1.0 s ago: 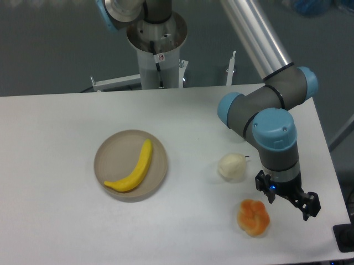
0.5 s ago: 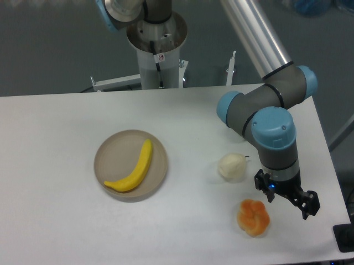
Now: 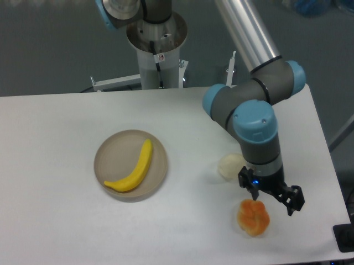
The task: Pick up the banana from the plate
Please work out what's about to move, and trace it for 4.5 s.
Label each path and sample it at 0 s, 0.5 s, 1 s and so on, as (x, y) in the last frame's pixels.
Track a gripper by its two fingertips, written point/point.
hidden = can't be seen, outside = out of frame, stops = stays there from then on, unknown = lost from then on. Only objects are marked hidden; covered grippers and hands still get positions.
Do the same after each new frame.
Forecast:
yellow banana: (134, 171) (134, 171) (134, 171) (134, 171) (134, 171) (134, 171) (133, 171) (133, 169) (162, 177) (219, 168)
gripper: (292, 212)/(259, 198) (261, 191)/(228, 180) (223, 171)/(191, 165) (171, 169)/(143, 158) (160, 163)/(134, 151) (153, 168)/(128, 157) (149, 170)/(130, 161) (145, 168)/(135, 164) (172, 177)/(161, 172) (234, 167)/(222, 162)

